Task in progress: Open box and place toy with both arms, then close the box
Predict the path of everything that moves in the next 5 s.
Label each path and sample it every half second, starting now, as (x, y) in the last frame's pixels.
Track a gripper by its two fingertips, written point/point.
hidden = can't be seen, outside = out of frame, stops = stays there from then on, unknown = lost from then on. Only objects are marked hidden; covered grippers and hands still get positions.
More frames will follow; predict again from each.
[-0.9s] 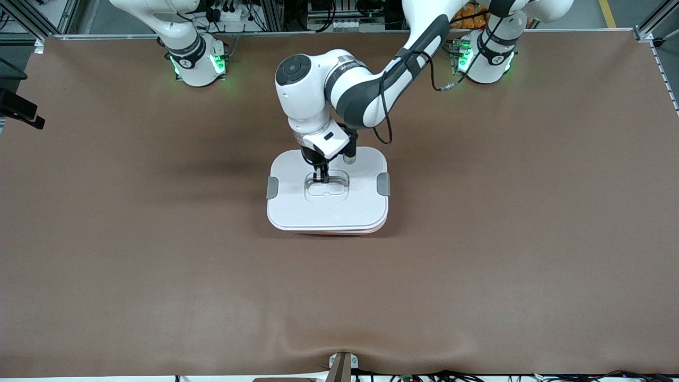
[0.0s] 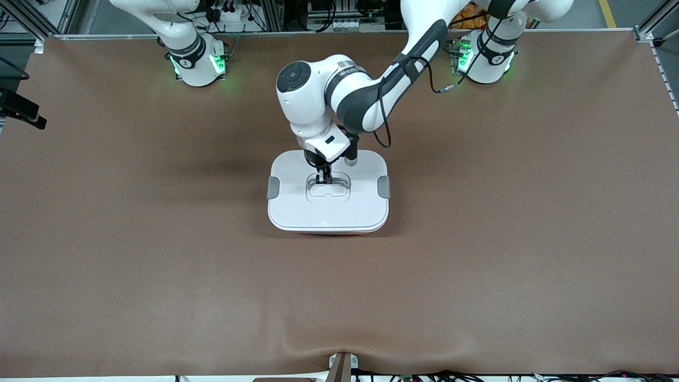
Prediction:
robot's left gripper: (330, 179)/(330, 177) (330, 179)/(330, 177) (330, 179)/(330, 177) (330, 180)/(330, 178) (330, 180)/(331, 177) (328, 188)/(334, 165) (336, 190)/(343, 161) (386, 198)/(397, 164) (452, 207)/(474, 176) (502, 211)/(534, 187) (524, 208)/(564, 193)

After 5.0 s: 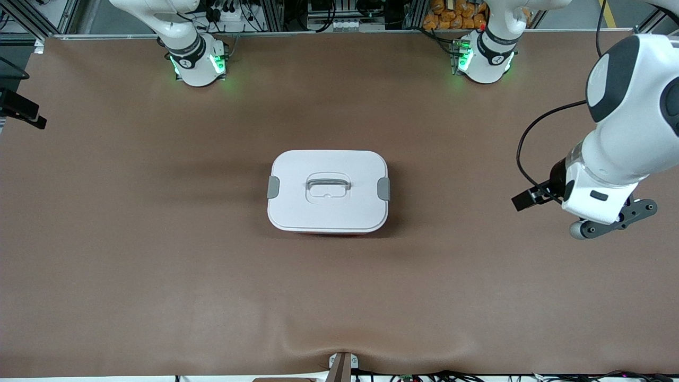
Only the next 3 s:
robot's left gripper: (523, 209)/(562, 193) (560, 187)/(604, 175) (558, 156)/(604, 148) (559, 148)/(605, 142) stops

